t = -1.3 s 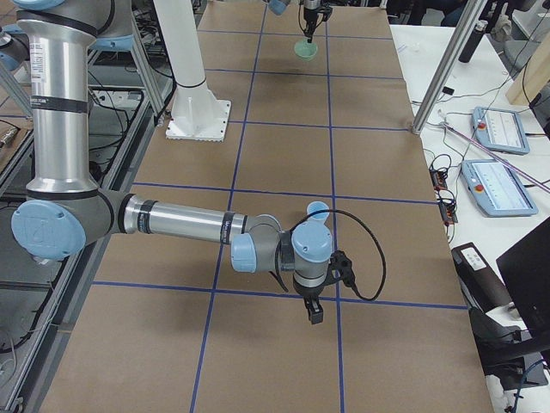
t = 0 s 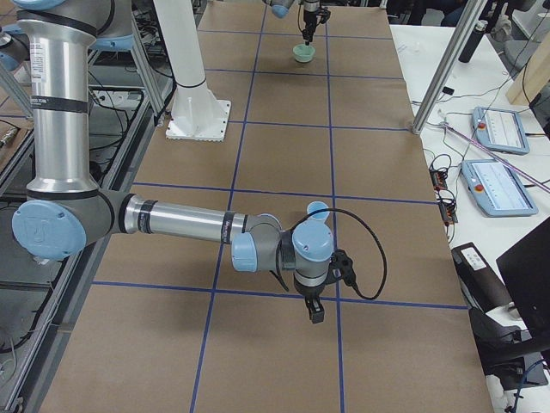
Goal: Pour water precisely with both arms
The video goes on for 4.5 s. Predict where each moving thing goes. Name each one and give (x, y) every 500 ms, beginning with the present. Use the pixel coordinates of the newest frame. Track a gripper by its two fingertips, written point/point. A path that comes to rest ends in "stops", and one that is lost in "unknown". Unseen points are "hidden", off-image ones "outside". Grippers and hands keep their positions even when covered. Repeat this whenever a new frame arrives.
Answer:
robot's left gripper: (308, 43)/(306, 46) (317, 24)/(312, 31) outside/(319, 4) outside outside outside outside outside outside outside

